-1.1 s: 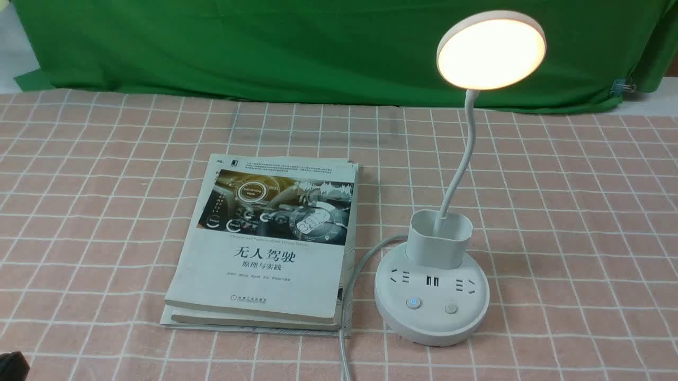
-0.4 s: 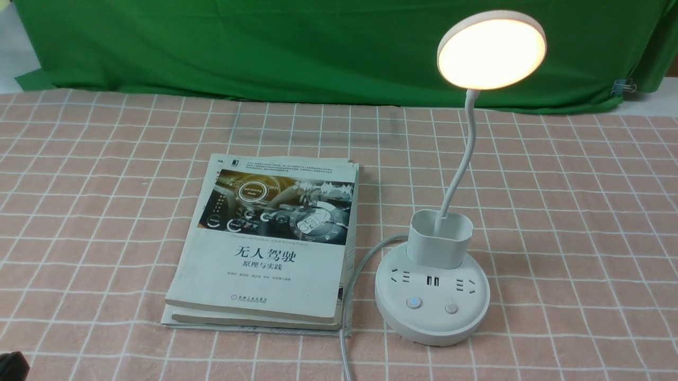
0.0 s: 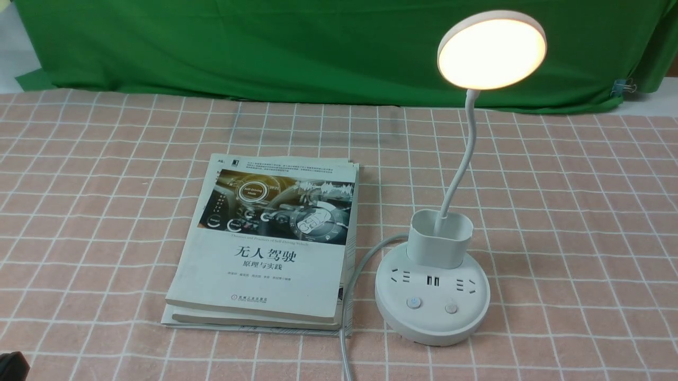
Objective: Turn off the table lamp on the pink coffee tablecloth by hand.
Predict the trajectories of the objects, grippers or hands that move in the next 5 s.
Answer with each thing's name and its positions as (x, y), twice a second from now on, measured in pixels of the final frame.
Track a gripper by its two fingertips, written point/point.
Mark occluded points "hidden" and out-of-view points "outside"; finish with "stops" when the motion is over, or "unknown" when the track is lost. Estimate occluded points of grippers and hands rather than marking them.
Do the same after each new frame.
robot's right gripper: outside outside outside outside (637, 307)/(642, 306) (456, 289)/(460, 288) (438, 300)/(441, 299) (436, 282)/(439, 281) (432, 297)/(435, 296) (435, 263)/(438, 262) (432, 299)/(435, 297)

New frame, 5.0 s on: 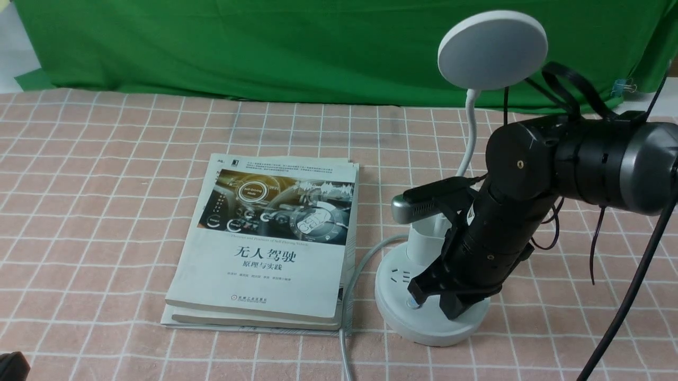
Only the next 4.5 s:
robot's right gripper: (432, 299)/(435, 297) (449, 271)/(453, 270) (528, 320)/(533, 318) (537, 261)/(540, 260) outside outside outside outside stops

